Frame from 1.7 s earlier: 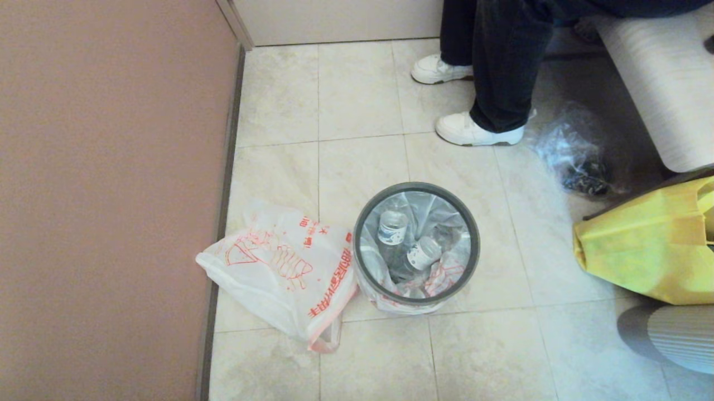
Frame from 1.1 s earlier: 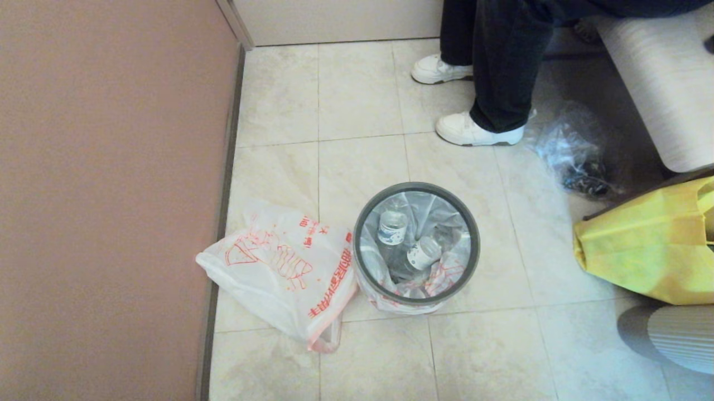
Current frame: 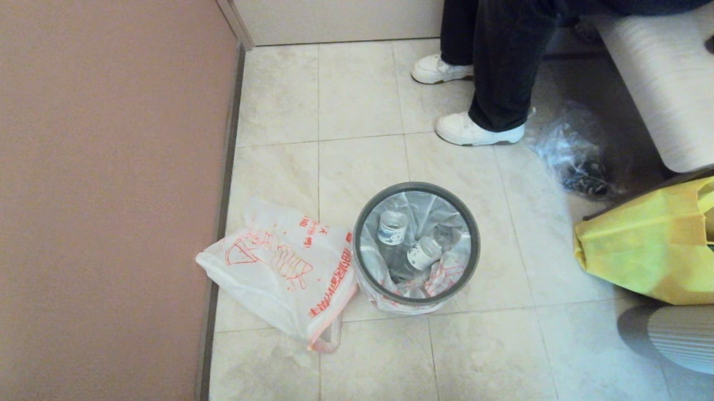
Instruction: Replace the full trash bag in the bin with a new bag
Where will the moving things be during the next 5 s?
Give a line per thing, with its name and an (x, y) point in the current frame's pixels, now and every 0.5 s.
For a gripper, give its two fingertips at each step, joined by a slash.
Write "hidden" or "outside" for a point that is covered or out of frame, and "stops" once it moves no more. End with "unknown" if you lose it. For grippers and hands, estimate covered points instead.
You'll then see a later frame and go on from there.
gray retaining ring: (417, 243) (417, 243) (417, 243) (416, 247) (415, 254) (413, 260) (418, 262) (425, 264) (431, 265) stops
round gray trash bin: (415, 247) (415, 247) (415, 247) (414, 251) (413, 258) (412, 265) (417, 267) (423, 270) (428, 272) stops
full trash bag with bottles: (415, 250) (415, 250) (415, 250) (414, 254) (412, 261) (410, 268) (415, 270) (421, 272) (427, 274) stops
robot's right gripper: outside (615, 258)/(616, 258) (523, 251)/(541, 248) (474, 243)/(512, 237) (460, 243)/(494, 237) (470, 241)/(472, 240) (476, 243)/(478, 243) (478, 249)/(480, 248) (470, 256)/(498, 248) (475, 253)/(505, 245) (491, 249)/(493, 249)

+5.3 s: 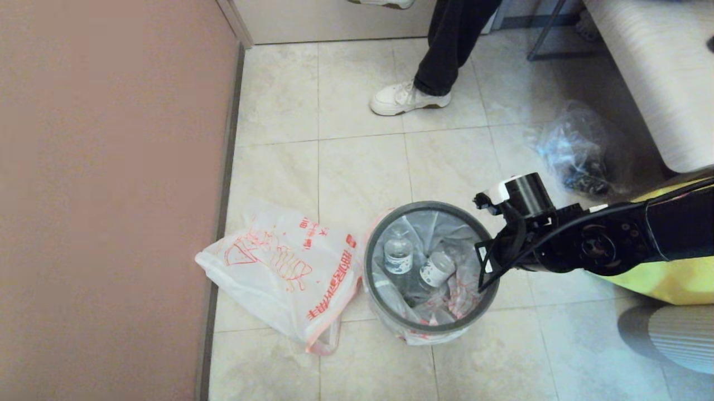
gray retaining ring: (432, 266) (441, 277) (499, 302) (581, 347) (598, 360) (564, 343) (530, 325) (512, 324) (495, 323) (488, 323) (488, 323)
robot's right gripper: (493, 249)/(495, 248) (503, 251)/(505, 251) (575, 276)/(577, 276) (672, 330)/(674, 329) (684, 342)/(686, 342) (630, 330)/(632, 330) (582, 313)/(584, 313) (563, 325)/(583, 321) (577, 340)/(619, 333) (573, 331)/(581, 330) (536, 319)/(537, 319)

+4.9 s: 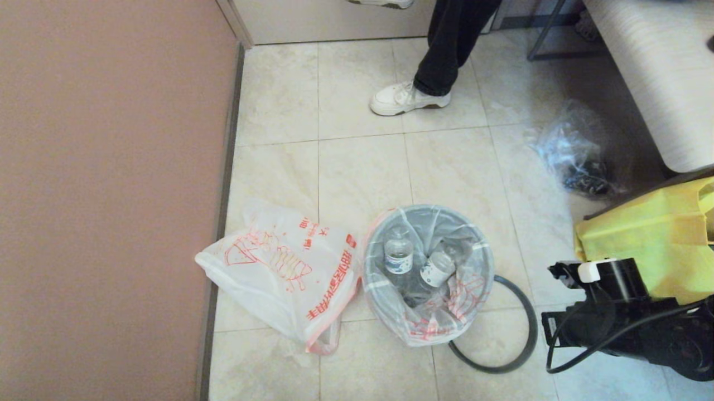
round gray trash bin: (428, 273) (428, 273) (428, 273) (428, 273) (428, 273) (428, 273) (425, 268) (418, 260) (413, 249) (412, 243) (413, 241)
full trash bag with bottles: (427, 274) (427, 274) (427, 274) (427, 274) (427, 274) (427, 274) (424, 270) (418, 262) (412, 251) (411, 244) (412, 242)
robot's right gripper: (547, 323)/(548, 323) (505, 317)/(506, 317) (529, 333)/(530, 333) (525, 340)/(526, 340) (518, 324)/(519, 324) (488, 320)/(502, 326) (476, 320)/(510, 339) (463, 309)/(500, 336) (455, 292)/(491, 319) (458, 275)/(489, 306) (469, 266)/(497, 299)

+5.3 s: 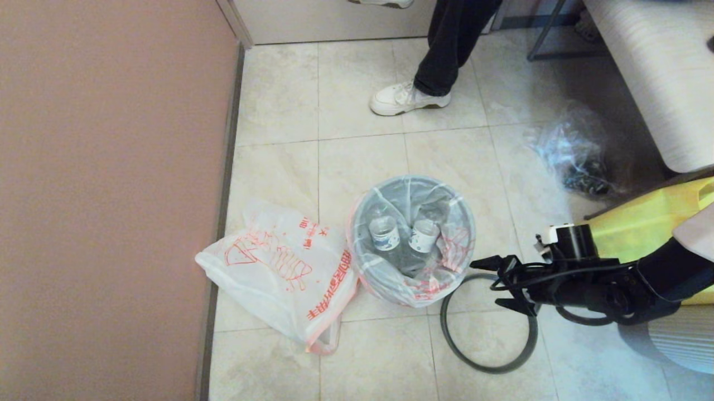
robot's right gripper: (472, 267)/(499, 301) (462, 275)/(488, 310) (456, 272)/(483, 305) (452, 261)/(477, 291) (461, 265)/(491, 291) (471, 264)/(502, 290) (467, 264)/(498, 290) (475, 278)/(514, 292) (465, 290)/(506, 283) (452, 315)/(490, 296) (429, 292)/(466, 272)

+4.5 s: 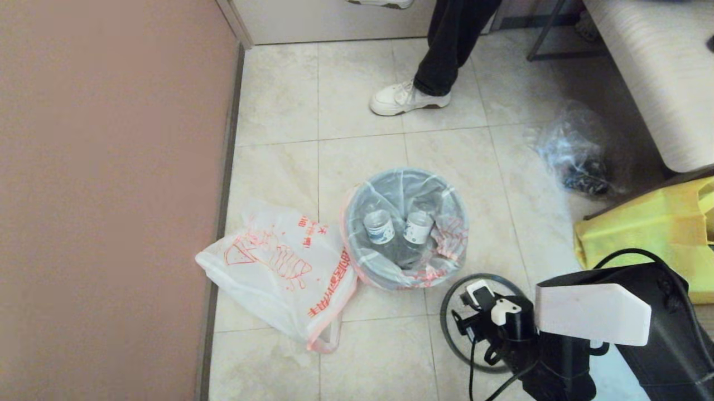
round gray trash bin: (406, 229) (406, 229) (405, 227) (403, 220) (405, 213) stops
full trash bag with bottles: (405, 229) (405, 229) (404, 227) (402, 220) (404, 213) stops
robot's right gripper: (455, 313)/(493, 295) (430, 294)/(467, 274) (418, 276)/(455, 256) (422, 266)/(450, 247) (434, 256)/(435, 255) (443, 268)/(444, 267) (453, 268)/(454, 268) (459, 247)/(460, 247) (460, 233)/(460, 233) (490, 257)/(491, 257) (486, 270)/(494, 279)

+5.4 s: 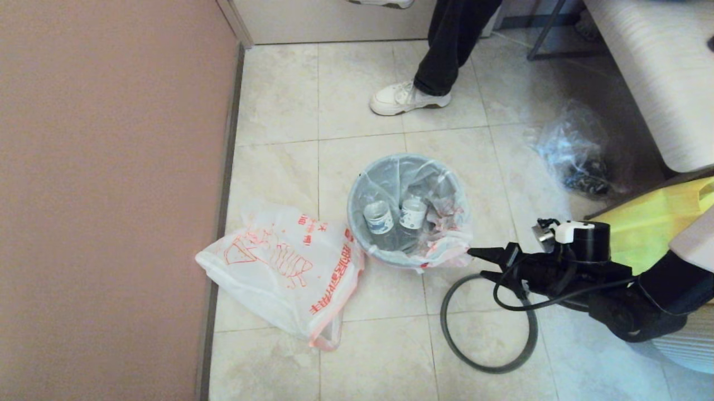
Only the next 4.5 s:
round gray trash bin: (407, 212) (407, 212) (407, 212) (404, 208) (399, 209) (404, 209) (409, 210) (419, 216) (422, 215) (410, 219)
robot's right gripper: (469, 251)/(482, 272) (459, 232)/(469, 262) (459, 218)/(466, 245) (458, 227)/(459, 228) (461, 226)/(461, 227) (466, 207)/(466, 208) (460, 201)/(460, 202) (452, 204)/(452, 205) (437, 213)/(437, 214) (421, 215)/(422, 215)

